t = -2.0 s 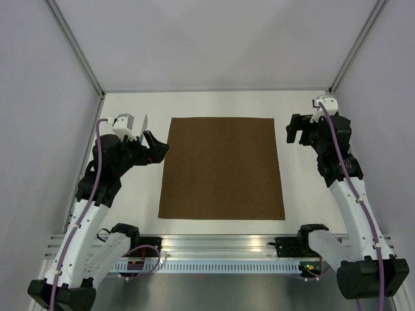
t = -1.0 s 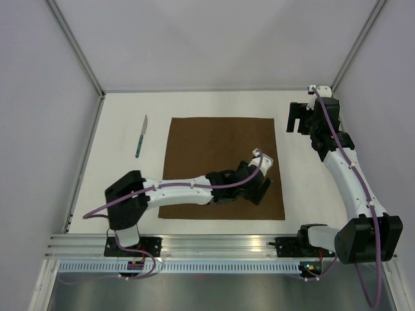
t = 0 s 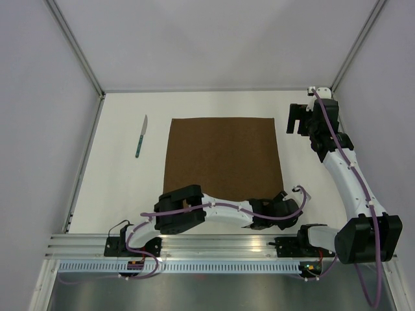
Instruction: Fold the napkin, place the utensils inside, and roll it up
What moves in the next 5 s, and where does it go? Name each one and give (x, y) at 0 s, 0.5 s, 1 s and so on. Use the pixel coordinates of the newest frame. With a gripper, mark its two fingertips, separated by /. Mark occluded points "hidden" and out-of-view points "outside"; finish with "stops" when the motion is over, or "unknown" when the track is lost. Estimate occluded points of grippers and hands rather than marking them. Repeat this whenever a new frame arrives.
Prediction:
brown cloth napkin: (223, 169) (225, 171) (222, 169) (213, 163) (206, 158) (204, 155) (203, 153) (202, 151) stops
robot's left gripper: (280, 208)/(288, 218) (284, 211)/(284, 211) (277, 194)/(277, 194) (239, 152)/(239, 152) (213, 131)/(213, 131) (202, 124)/(202, 124) (196, 121)/(196, 121) (191, 115)/(191, 115) (189, 118)/(189, 118) (186, 117)/(186, 117) (184, 115)/(184, 115)

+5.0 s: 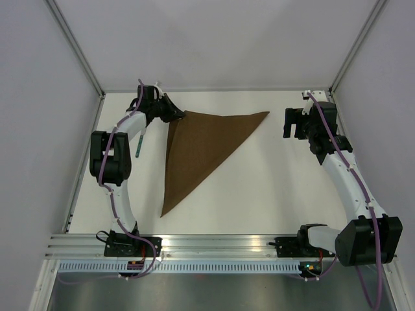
knife with green handle: (141, 136) (141, 136) (141, 136) (141, 136) (141, 136) (141, 136) (141, 136) (140, 134) (155, 122) (205, 135) (210, 147)
robot's left gripper: (184, 115)/(184, 115) (182, 112)/(182, 112) (181, 111)/(181, 111) (178, 108)/(178, 108) (169, 118)/(179, 109) (136, 122)/(150, 113) (134, 141)/(145, 136) (141, 140)/(141, 140) (153, 126)/(153, 126) (201, 139)/(201, 139) (209, 153)/(209, 153)
robot's right gripper: (285, 126)/(309, 125) (286, 126)/(309, 125) (285, 127)/(309, 126) (285, 128)/(309, 126) (285, 129)/(308, 127) (279, 134)/(301, 132) (277, 136)/(298, 134) stops

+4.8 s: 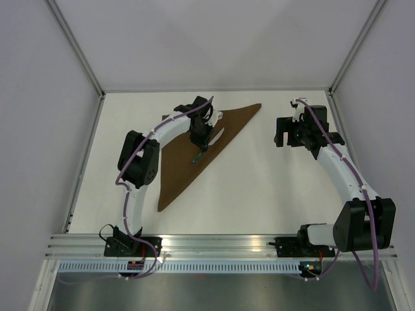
knife with green handle: (208, 145) (215, 151) (219, 153) stops
robot's left gripper: (206, 150)/(206, 150) (214, 156)/(214, 156) (216, 158)/(216, 158) (215, 154)/(219, 156) (186, 100)/(195, 101) (141, 83)/(155, 82) (140, 92)/(154, 91) (140, 95)/(154, 94) (140, 96)/(154, 95) (142, 96)/(156, 95) (145, 96)/(159, 95)
robot's right gripper: (275, 139)/(296, 137) (276, 139)/(296, 137) (276, 139)/(296, 137) (275, 139)/(295, 137) (242, 145)/(259, 133) (182, 202)/(185, 181) (169, 218)/(168, 198) (165, 213)/(164, 199) (162, 205)/(162, 202) (161, 202)/(161, 196) (162, 212)/(162, 199)

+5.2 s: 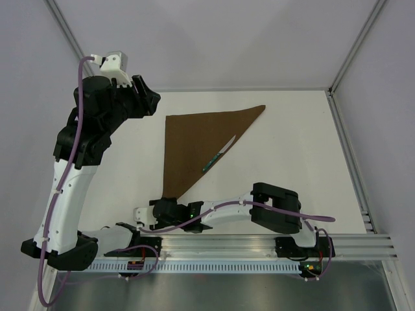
brown cloth napkin: (198, 145) (198, 145) (198, 145) (200, 143) (203, 140) (206, 136) stops
robot's left gripper: (145, 96)/(159, 95) (146, 99)/(160, 99) (146, 99)/(160, 99) (148, 99)/(162, 99) (157, 97)/(169, 97) (167, 100)/(178, 101) (176, 111)/(186, 112) (184, 121)/(193, 121) (189, 132)/(198, 131) (192, 142)/(201, 142) (203, 154)/(211, 153)
robot's right gripper: (162, 213)/(162, 200) (162, 208)/(162, 201) (160, 201)/(160, 201) (165, 180)/(165, 180) (198, 144)/(198, 144) (218, 137)/(218, 137) (224, 136)/(224, 136) (228, 136)/(228, 136) (231, 138)/(231, 138) (228, 139)/(234, 134) (239, 113)/(250, 109)

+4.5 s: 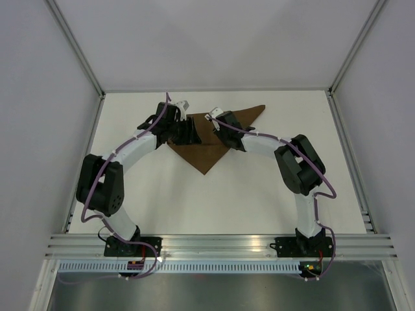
brown cloth napkin: (207, 135) (207, 135) (207, 135) (207, 135) (207, 135) (207, 135) (207, 134) (205, 135) (200, 139) (196, 143) (193, 146)
robot's left gripper: (192, 142)/(201, 142) (203, 154)/(211, 153) (209, 150)/(216, 149) (209, 149)/(216, 149) (208, 147)/(215, 146) (207, 142)/(215, 142) (206, 138)/(214, 138) (201, 132)/(209, 132) (184, 119)/(193, 118) (183, 124)/(192, 122) (178, 125)/(188, 122)
robot's right gripper: (228, 139)/(234, 134) (239, 113)/(250, 109) (258, 109)/(269, 110) (255, 111)/(265, 114) (258, 112)/(260, 112) (258, 112)/(258, 112) (254, 106)/(254, 106) (243, 105)/(243, 105) (213, 127)/(213, 127) (204, 150)/(204, 150) (202, 163)/(202, 163)

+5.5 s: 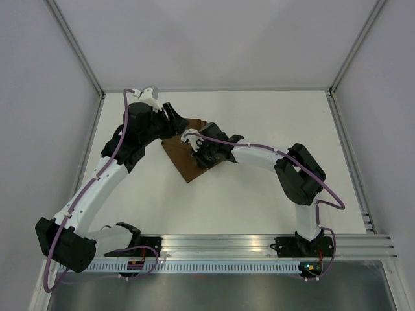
brown cloth napkin: (193, 146) (193, 146) (193, 146) (194, 146) (194, 146) (195, 146) (200, 146) (203, 146) stops
robot's left gripper: (177, 124)/(188, 121) (175, 117)/(188, 114) (172, 110)/(185, 107) (165, 136)/(165, 135) (163, 154)/(163, 154) (166, 147)/(166, 147) (172, 139)/(172, 139) (181, 135)/(181, 135) (174, 132)/(182, 129) (153, 104)/(165, 99) (150, 104)/(163, 99)
robot's right gripper: (199, 165)/(199, 164) (192, 170)/(195, 164) (201, 157)/(206, 150) (224, 130)/(230, 125) (230, 135)/(233, 134) (233, 143)/(234, 142) (233, 156)/(234, 155) (235, 163)/(236, 162) (235, 157)/(241, 150) (216, 165)/(220, 152) (210, 172)/(212, 159)

